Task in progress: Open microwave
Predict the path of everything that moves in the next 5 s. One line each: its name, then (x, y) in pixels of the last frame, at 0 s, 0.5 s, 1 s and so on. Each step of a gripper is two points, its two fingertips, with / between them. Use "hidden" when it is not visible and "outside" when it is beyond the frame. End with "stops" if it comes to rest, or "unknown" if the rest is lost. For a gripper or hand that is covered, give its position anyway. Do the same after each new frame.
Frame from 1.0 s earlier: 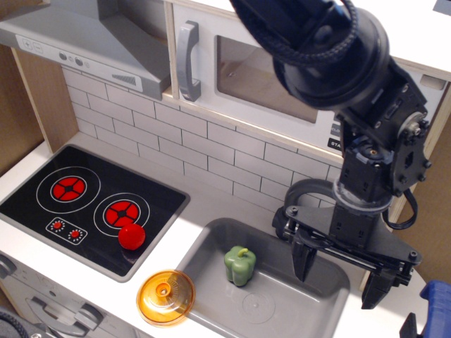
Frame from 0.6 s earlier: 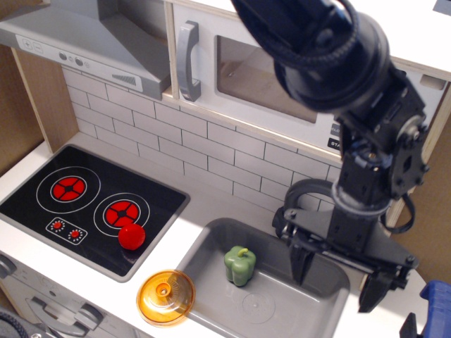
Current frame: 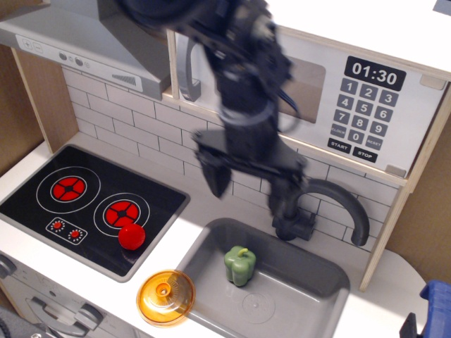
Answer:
white microwave door: (299, 90) (299, 90) (299, 90) (299, 90) (299, 90) (297, 93) (288, 109) (285, 116) (285, 116) (285, 116) (306, 143)
black robot gripper: (218, 197)/(280, 218) (174, 121)/(230, 130) (156, 94)/(209, 101) (161, 90)/(200, 96) (165, 85)/(192, 90) (164, 90)/(183, 95) (144, 130)/(177, 141) (107, 162)/(156, 174) (26, 131)/(79, 134) (45, 96)/(99, 92) (103, 123)/(160, 123)

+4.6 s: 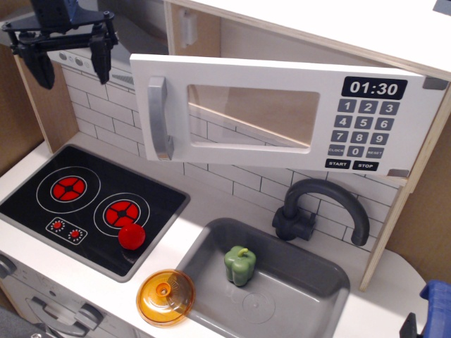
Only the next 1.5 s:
white microwave door: (285, 116) (312, 150) (338, 184) (365, 217)
black robot gripper: (49, 89)/(104, 84) (116, 132)/(175, 133) (184, 175)/(245, 182) (251, 217)/(316, 232)

